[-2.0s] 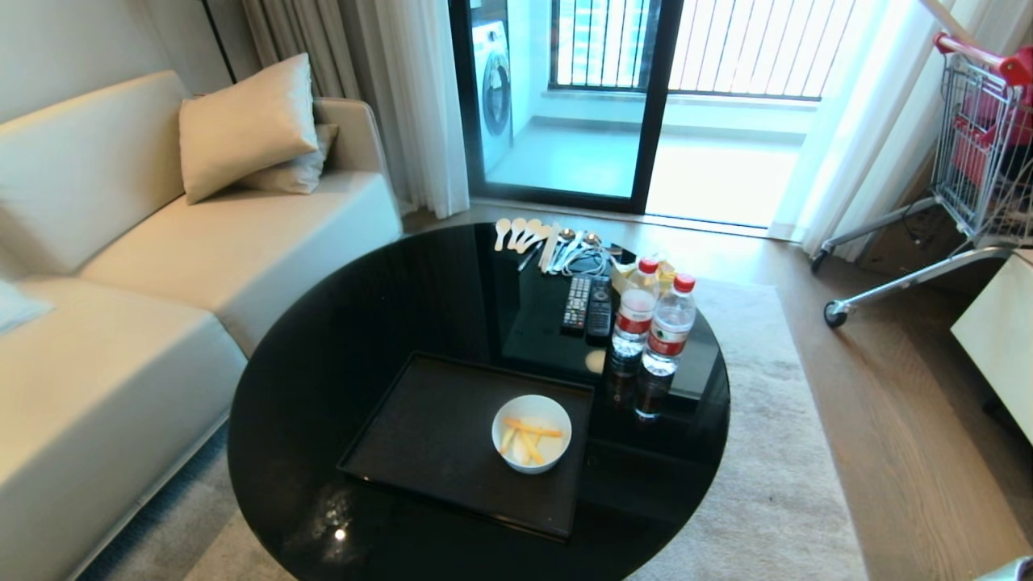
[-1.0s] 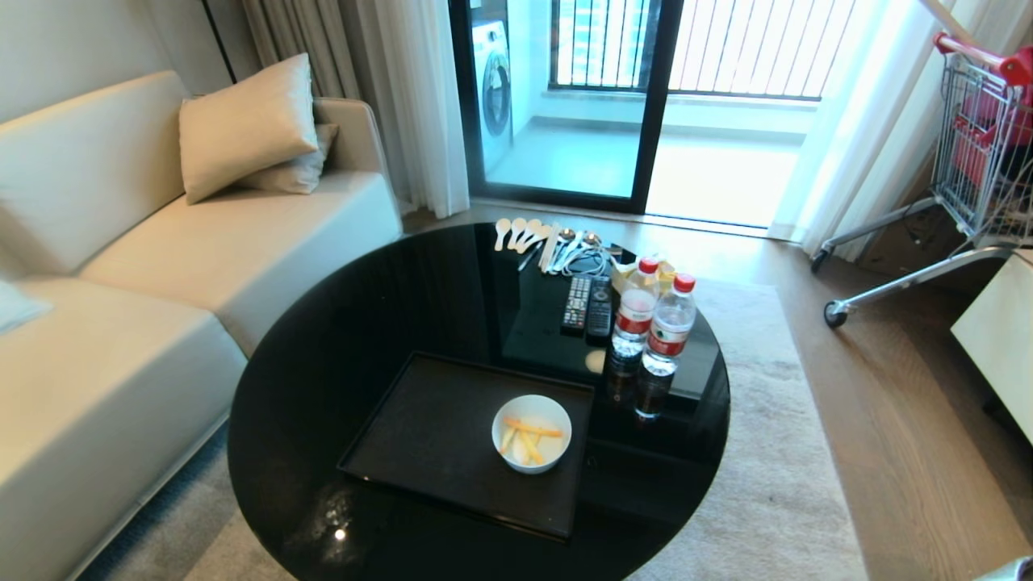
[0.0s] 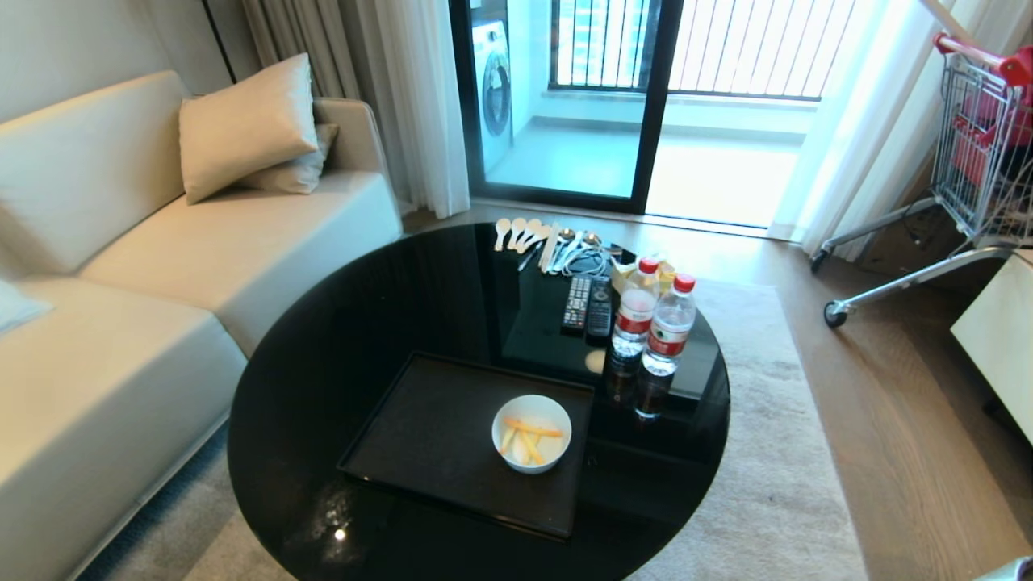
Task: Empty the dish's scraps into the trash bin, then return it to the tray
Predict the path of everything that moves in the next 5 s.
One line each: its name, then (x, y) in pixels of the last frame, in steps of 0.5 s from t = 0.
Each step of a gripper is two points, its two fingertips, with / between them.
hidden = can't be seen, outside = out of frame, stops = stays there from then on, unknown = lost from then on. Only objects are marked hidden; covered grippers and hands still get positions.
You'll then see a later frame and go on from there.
robot's right gripper: outside (926, 324)/(927, 322) (706, 292)/(707, 291) (626, 297)/(628, 296) (628, 391)/(629, 391) (599, 415)/(605, 415) (557, 415)/(601, 412) (557, 432)/(615, 427) stops

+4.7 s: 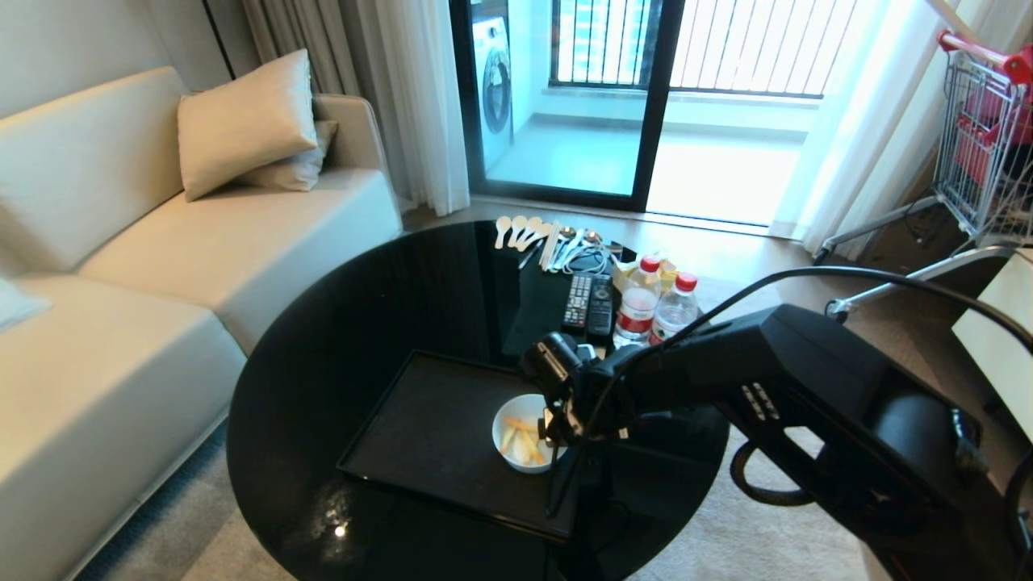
light blue bowl with fries: (531, 434) (538, 434) (544, 434) (544, 434) (556, 427) (579, 413) (612, 396) (701, 418) (812, 478) (903, 534) (929, 557)
robot's right gripper: (549, 430)/(612, 425) (562, 431)/(599, 428) (579, 435)/(581, 435) (578, 438)/(580, 438) (588, 431)/(590, 431) (617, 418)/(619, 419) (654, 399)/(656, 400) (747, 427)/(750, 428) (878, 500)/(881, 502) (959, 567)/(962, 569) outside

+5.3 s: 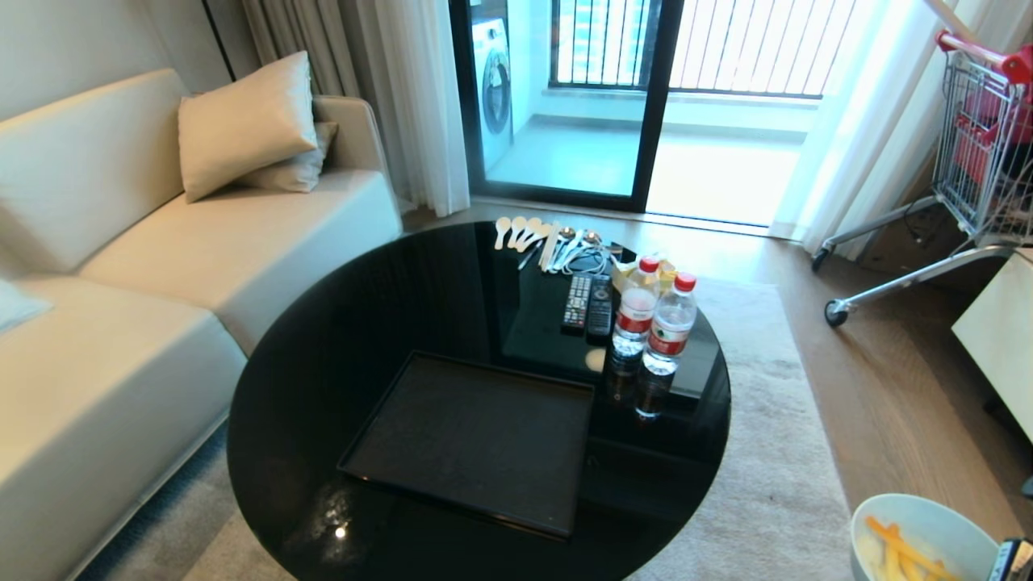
light blue bowl with fries: (935, 562) (933, 562) (916, 547) (897, 532) (890, 536) (897, 546) (905, 548) (908, 552) stops
robot's right gripper: outside outside (963, 575)/(966, 577) (951, 561)/(954, 563) (941, 566)/(944, 568) outside outside outside stops

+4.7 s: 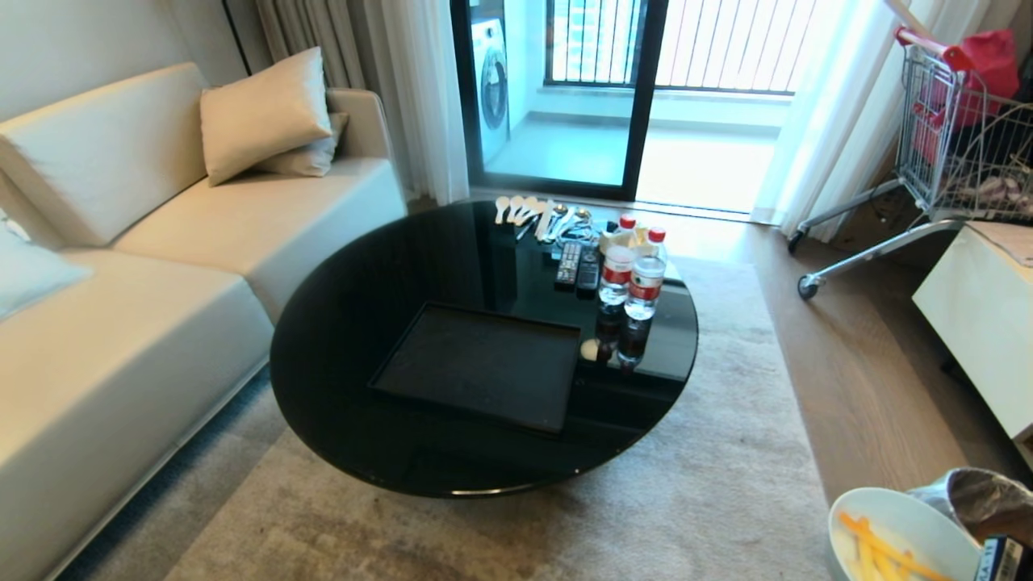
light blue bowl with fries: (914, 557) (914, 557) (916, 558) (919, 560) (922, 562) (923, 563) (923, 565) (923, 563) (923, 565) (928, 568) (934, 572)

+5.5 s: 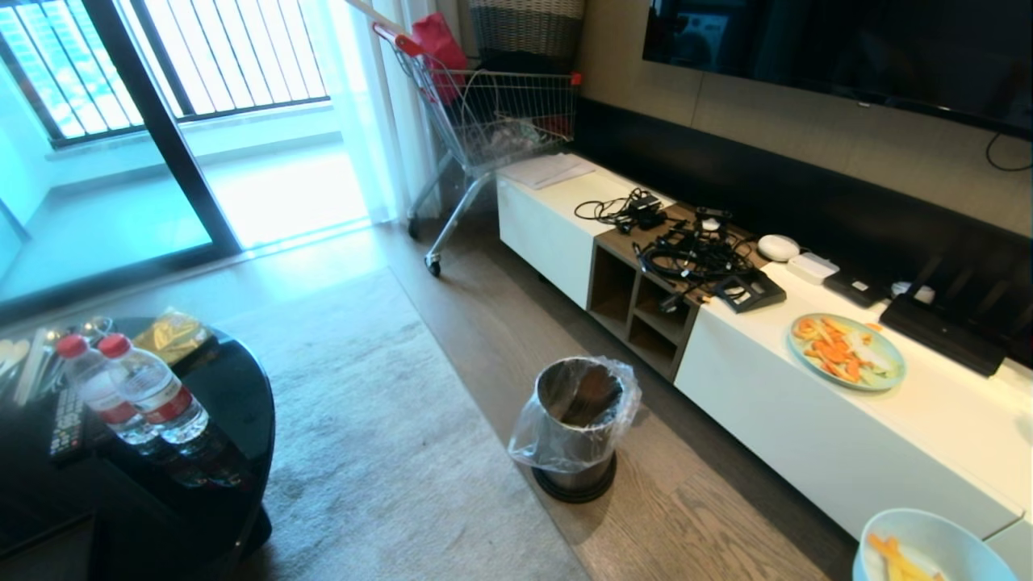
light blue bowl with fries: (939, 576) (939, 576) (922, 553) (880, 494) (838, 436) (805, 388) (783, 353) (764, 320) (752, 284) (725, 236) (671, 230)
robot's right gripper: outside outside outside (914, 493)/(917, 495) (875, 446)/(878, 447) (847, 420)/(849, 422) (818, 380)/(820, 382) (804, 341)/(806, 342) (801, 313)/(803, 314) (768, 239)/(770, 239) (709, 219)/(712, 219)

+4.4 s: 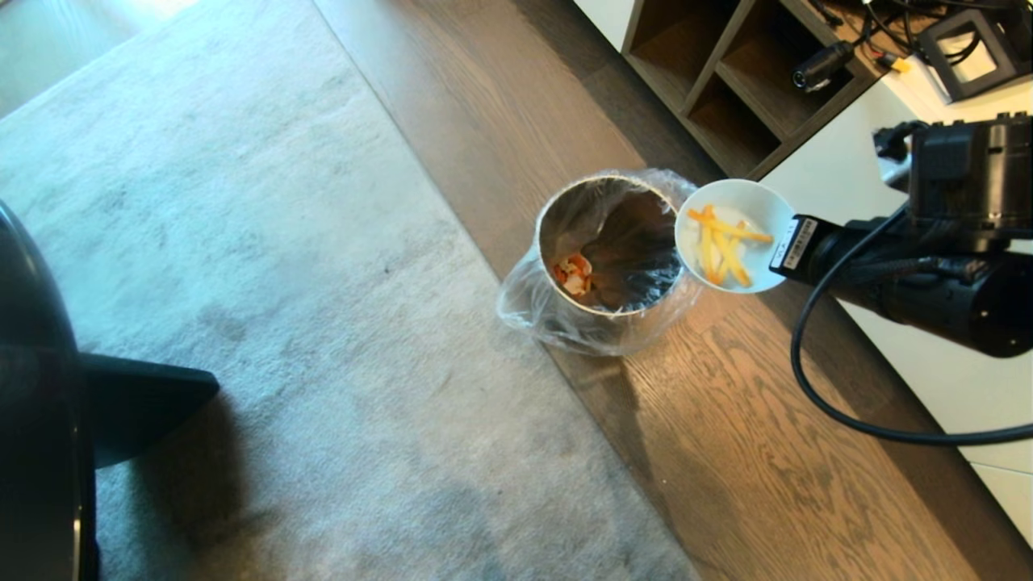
light blue bowl with fries: (736, 237) (681, 231) (662, 221) (659, 208) (657, 194) (655, 181) (643, 188) (625, 191) (626, 172) (627, 153) (628, 142)
robot's right gripper: (780, 250)/(782, 251) (714, 219)/(716, 219) (694, 215)/(697, 215) (694, 191)/(696, 190) (696, 163)/(698, 161) (695, 144)/(697, 142) (671, 156)/(673, 154) (649, 162)/(651, 160) (646, 148)/(648, 145) (654, 111)/(655, 108) (661, 97)/(663, 95)

